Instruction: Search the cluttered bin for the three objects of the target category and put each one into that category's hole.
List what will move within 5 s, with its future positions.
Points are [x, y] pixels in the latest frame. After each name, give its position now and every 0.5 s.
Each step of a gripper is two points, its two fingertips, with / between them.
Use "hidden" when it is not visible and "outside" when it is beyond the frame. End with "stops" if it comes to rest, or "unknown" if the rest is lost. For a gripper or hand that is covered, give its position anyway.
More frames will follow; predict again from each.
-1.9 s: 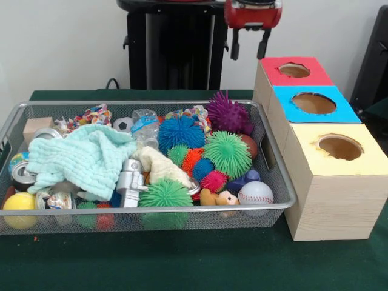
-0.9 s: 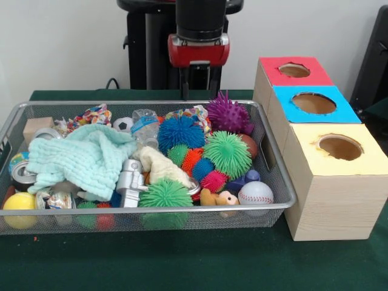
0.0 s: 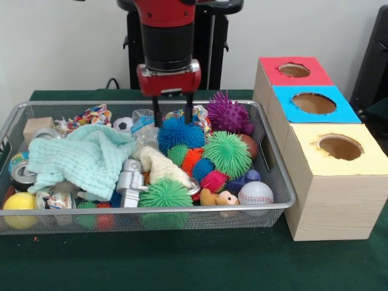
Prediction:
gripper: [184, 126]/[162, 129] [148, 115]/[126, 117] [148, 105]/[128, 108] [167, 103]/[149, 107] [167, 103]/[151, 107] [166, 102]/[149, 106] [172, 102]/[154, 107] [174, 114]/[157, 119] [166, 119]/[149, 124] [166, 120]/[149, 125] [173, 120]/[155, 125]

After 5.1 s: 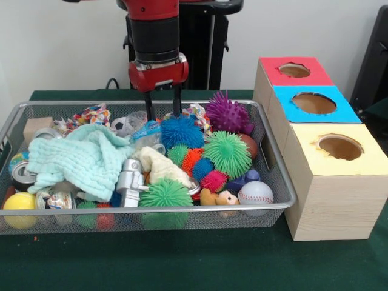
clear plastic bottle with blue label: [145, 133] [144, 132] [145, 131] [146, 132] [146, 134] [144, 130] [158, 84] [200, 36] [230, 32] [189, 67] [120, 108]
large blue spiky ball: [181, 135] [181, 135] [181, 135] [181, 135] [179, 135] [179, 135] [181, 126] [200, 99] [218, 84] [230, 92] [236, 100]
crumpled polka-dot paper: [190, 121] [191, 121] [191, 121] [191, 121] [191, 121] [190, 120] [190, 120] [194, 114] [195, 109] [191, 114] [189, 119]
gripper: [173, 118]/[155, 124] [171, 117]/[152, 122] [160, 123]/[140, 129] [160, 130]/[141, 136] [150, 141]/[146, 142] [148, 141]/[143, 142] [157, 99]/[153, 100] [212, 34]/[207, 34] [248, 34]/[245, 35] [230, 47]/[230, 47] [191, 38]/[191, 38]

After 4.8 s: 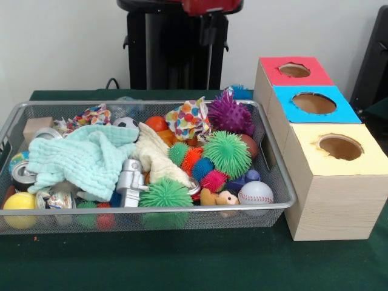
clear plastic bottle with blue label: [124, 108] [115, 108] stops
gripper: [206, 46]/[206, 46] [184, 22]/[184, 22] [186, 10]/[186, 10] [180, 27]/[180, 27] [175, 72]/[175, 72] [159, 80]/[159, 80] [139, 83]/[132, 84] [132, 86]/[114, 90] [130, 94]/[111, 99] [130, 103]/[110, 108] [131, 110]/[112, 114]

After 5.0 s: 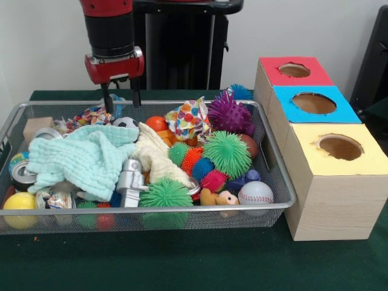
gripper: [131, 110]/[112, 114] [118, 102]/[98, 105] [87, 85]/[66, 86] [102, 91]/[83, 94] [134, 93]/[117, 98] [135, 89]/[120, 95] [132, 88]/[116, 94] [129, 88]/[114, 93] [126, 89]/[112, 94] [129, 91]/[115, 96] [124, 98]/[110, 102]

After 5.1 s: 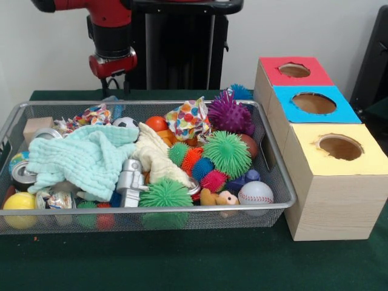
gripper: [123, 98]/[109, 103] [111, 100]/[96, 104] [112, 104]/[96, 107] [114, 106]/[97, 109] [115, 106]/[97, 109] [117, 107]/[99, 109] [117, 112]/[99, 114] [100, 115]/[100, 115] [101, 114]/[101, 114] [116, 85]/[116, 85] [142, 50]/[142, 50]

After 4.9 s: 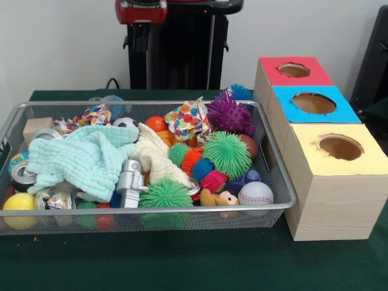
gripper: [122, 75]/[122, 75] [150, 45]/[150, 45] [171, 44]/[155, 46] [162, 59]/[145, 61] [151, 70]/[135, 73] [142, 80]/[126, 82] [134, 89]/[118, 91] [127, 94]/[110, 96] [120, 100]/[103, 101] [118, 99]/[102, 100] [115, 101]/[98, 102]

